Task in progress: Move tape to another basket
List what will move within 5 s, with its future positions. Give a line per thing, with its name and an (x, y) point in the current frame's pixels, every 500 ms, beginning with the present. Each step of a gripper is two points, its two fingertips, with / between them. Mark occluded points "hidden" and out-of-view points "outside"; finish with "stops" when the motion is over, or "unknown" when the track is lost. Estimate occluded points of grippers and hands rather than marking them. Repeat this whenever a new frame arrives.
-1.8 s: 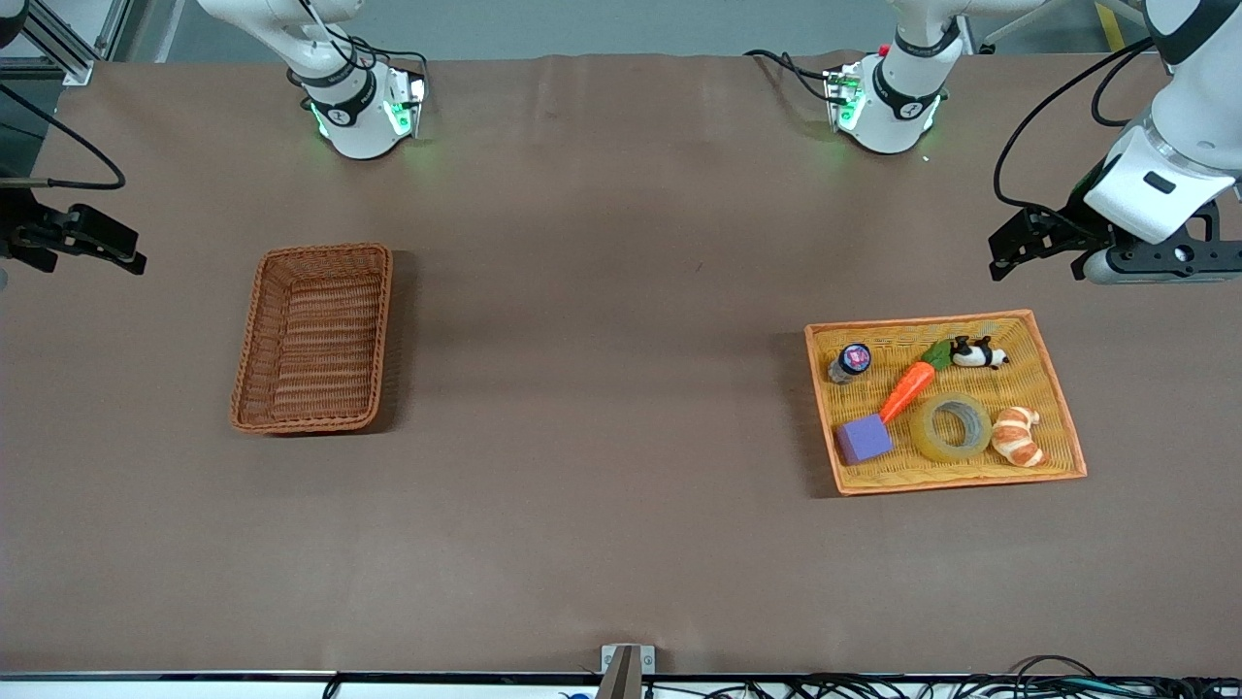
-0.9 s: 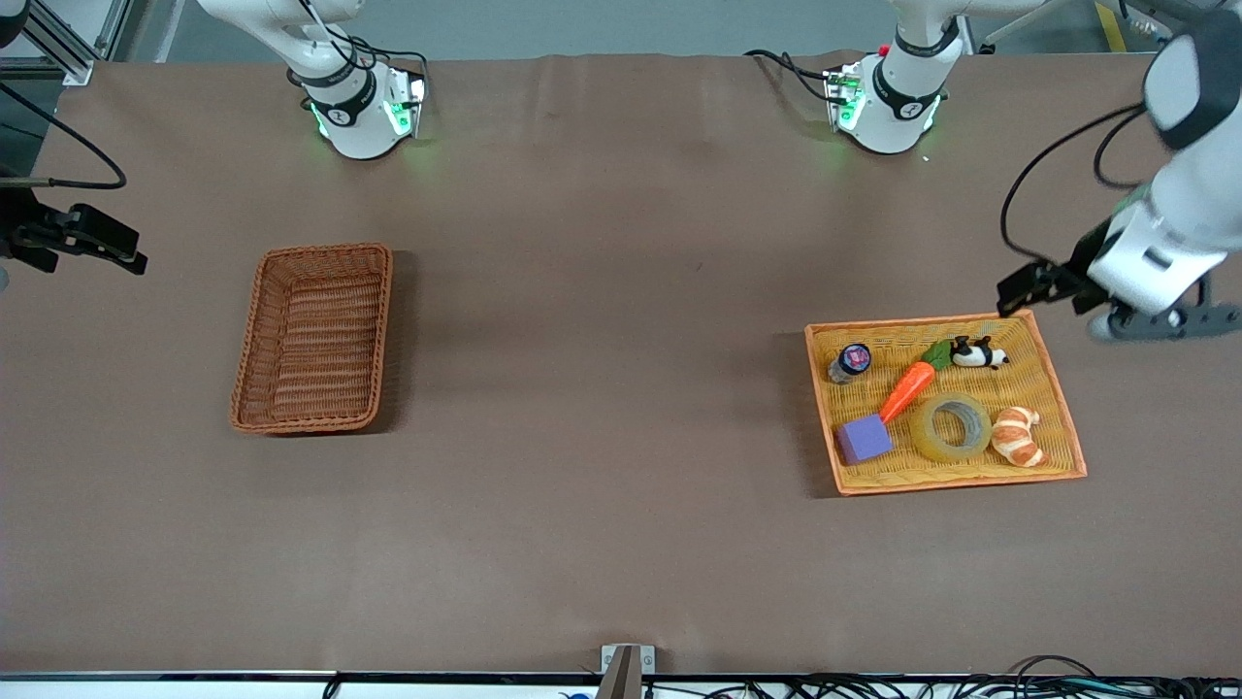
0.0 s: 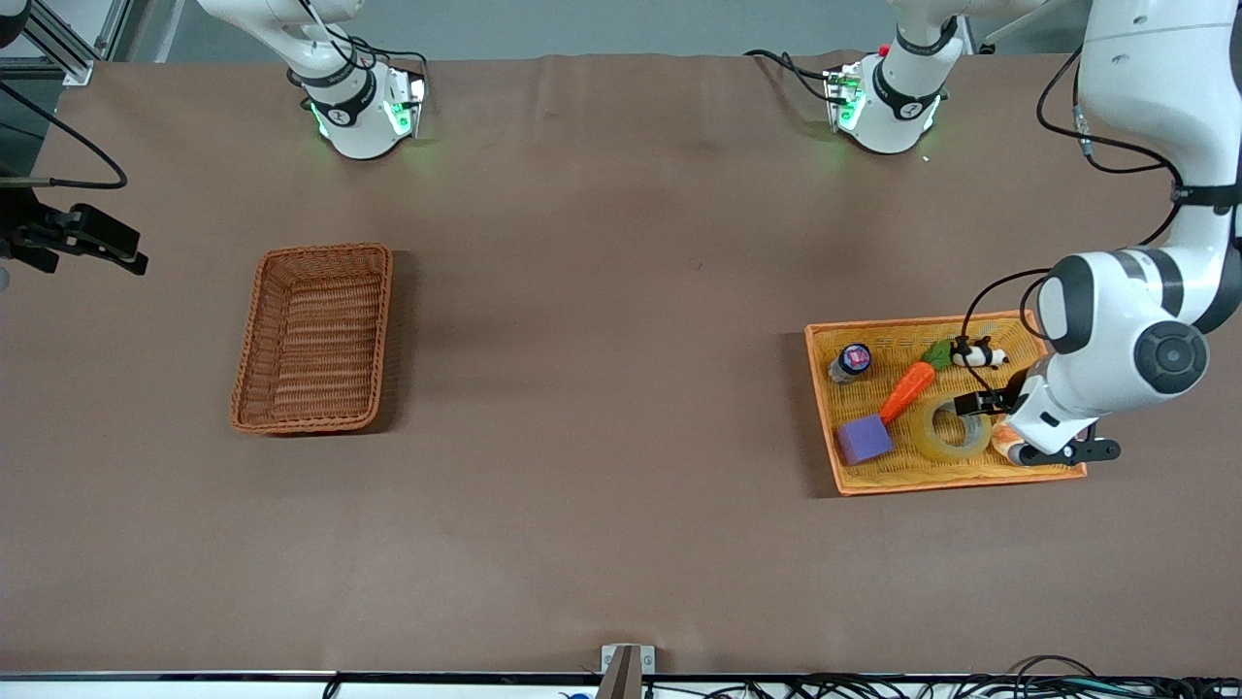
yellowish tape roll: (951, 427) (951, 427) (950, 425) (950, 422) (949, 419) (900, 399) (836, 380) (720, 370) (605, 361) (541, 360) (536, 369)
robot's left gripper: (962, 410)/(1018, 405) (959, 419)/(1013, 415) (960, 419)/(1013, 413) (954, 413)/(996, 408) (967, 416)/(980, 415) (985, 414)/(999, 413) (846, 377)/(861, 378) (684, 330)/(698, 332) (588, 345)/(601, 347) (553, 354)/(565, 356) (549, 361)/(561, 364)
robot's right gripper: (59, 265)/(141, 267) (59, 265)/(142, 267) (59, 265)/(142, 267) (59, 265)/(142, 267) (59, 265)/(142, 267) (59, 265)/(142, 267) (58, 266)/(140, 268) (56, 266)/(139, 268) (54, 266)/(136, 268) (120, 318)/(198, 315) (174, 357)/(247, 351)

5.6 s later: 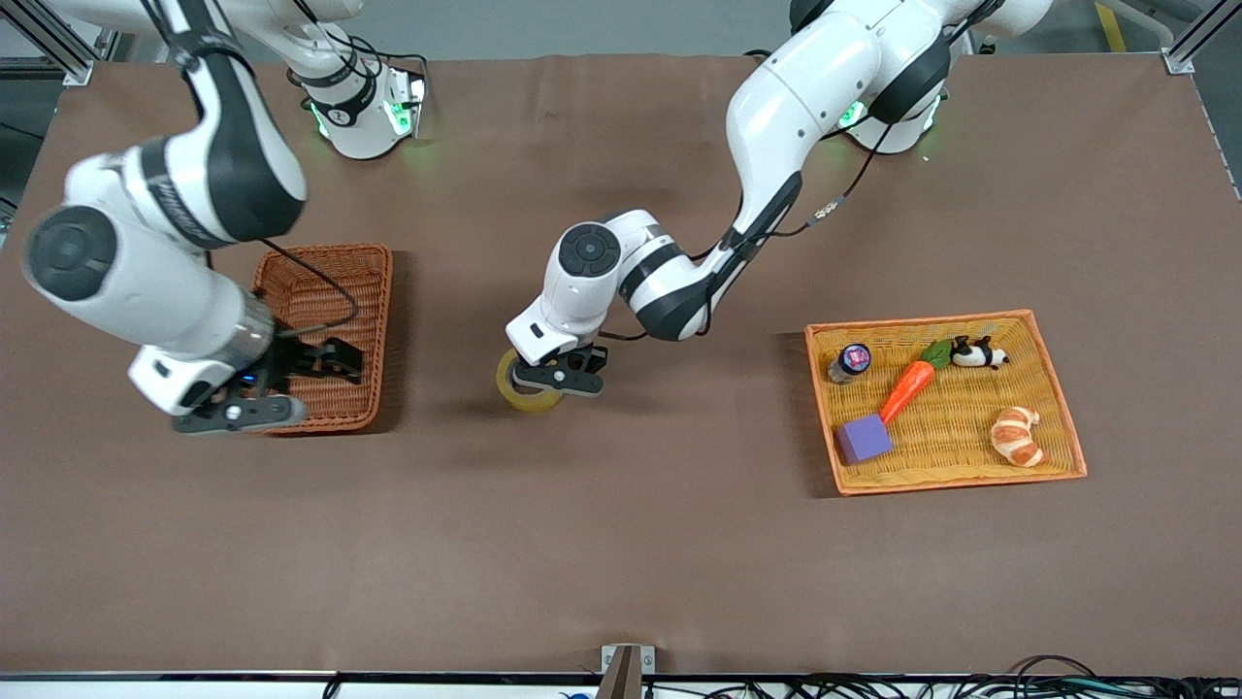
yellowish tape roll: (530, 381) (531, 380) (533, 379) (534, 379) (534, 379) (530, 378) (456, 364) (383, 350) (311, 336) (321, 339) (322, 340)
robot's left gripper: (537, 366)/(567, 372) (597, 390)/(658, 394) (733, 388)/(804, 388) (865, 353)/(938, 356) (913, 329)/(986, 331) (996, 311)/(1072, 309) (1025, 295)/(1104, 294) (1030, 289)/(1110, 289) (1021, 307)/(1100, 306) (1002, 306)/(1079, 303) (981, 304)/(1056, 300)
robot's right gripper: (289, 387)/(355, 378) (405, 400)/(461, 389) (458, 390)/(509, 377) (479, 395)/(527, 381) (484, 391)/(524, 379) (501, 388)/(512, 386) (423, 395)/(437, 394) (251, 374)/(266, 371) (276, 347)/(289, 343) (286, 344)/(304, 339) (228, 361)/(284, 349)

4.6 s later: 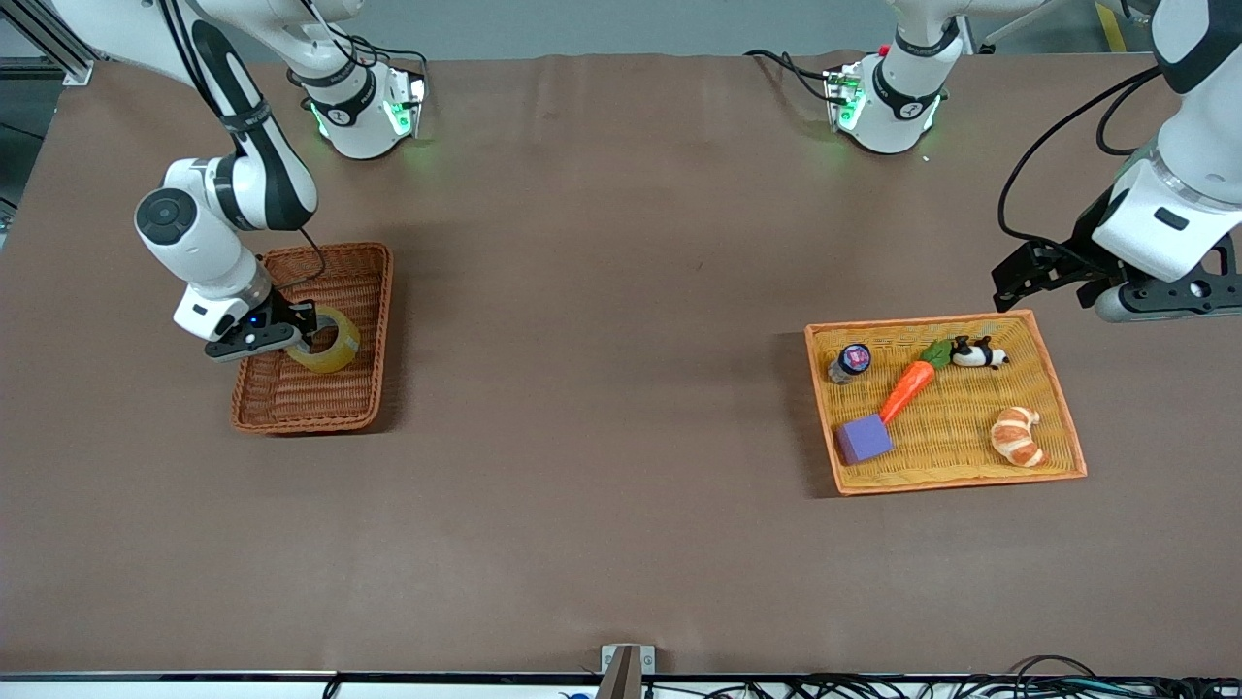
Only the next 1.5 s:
robot's right gripper: (279, 347)/(304, 341) (212, 361)/(273, 350) (131, 345)/(209, 339) (60, 269)/(147, 267)

